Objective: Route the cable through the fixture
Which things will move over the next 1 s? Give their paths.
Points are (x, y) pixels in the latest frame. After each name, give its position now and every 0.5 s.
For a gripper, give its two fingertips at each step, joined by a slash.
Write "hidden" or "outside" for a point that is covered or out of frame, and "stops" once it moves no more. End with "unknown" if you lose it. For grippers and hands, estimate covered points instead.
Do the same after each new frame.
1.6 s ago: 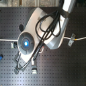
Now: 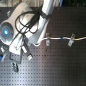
robot's right gripper: (25, 37)/(25, 36) (23, 36)/(23, 35) (23, 37)/(23, 36)

